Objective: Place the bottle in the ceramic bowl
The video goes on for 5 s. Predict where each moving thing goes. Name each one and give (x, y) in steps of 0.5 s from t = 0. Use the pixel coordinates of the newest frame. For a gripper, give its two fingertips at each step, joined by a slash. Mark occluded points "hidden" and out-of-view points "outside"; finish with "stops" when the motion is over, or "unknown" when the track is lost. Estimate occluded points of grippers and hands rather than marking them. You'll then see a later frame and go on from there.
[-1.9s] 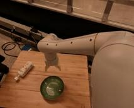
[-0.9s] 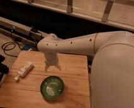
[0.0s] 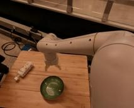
robot's right gripper: (47, 70)/(60, 69) (39, 65)/(52, 61) (33, 61)/(45, 57) (36, 62)/(48, 59) (37, 61)/(50, 63) (38, 61)/(50, 63) (40, 62)/(52, 63) (34, 62)/(47, 63) (28, 62)/(41, 62) (28, 62)/(40, 62) (28, 61)/(40, 62)

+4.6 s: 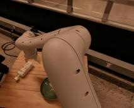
small white bottle: (25, 70) (25, 70) (25, 70) (25, 70) (25, 70) (24, 70) (24, 70) (25, 67) (29, 58) (35, 55) (41, 57)
robot's right gripper: (28, 62)/(40, 62) (26, 61)/(39, 61) (16, 62)/(29, 61) (16, 66)/(29, 64) (19, 68)/(31, 66) (20, 70)/(31, 68) (22, 71)/(29, 70) (26, 68)/(27, 67) (31, 58)/(32, 58) (37, 56)/(38, 56) (40, 56)/(41, 56)

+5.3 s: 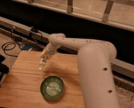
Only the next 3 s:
small white bottle: (45, 58) (49, 64) (47, 68) (52, 74) (55, 78) (55, 78) (55, 80)
robot's right gripper: (46, 58)/(46, 58) (50, 63)/(51, 64) (47, 67)/(48, 67) (54, 73)/(55, 73) (55, 76)/(59, 77) (51, 74)/(63, 77) (50, 74)/(64, 78)

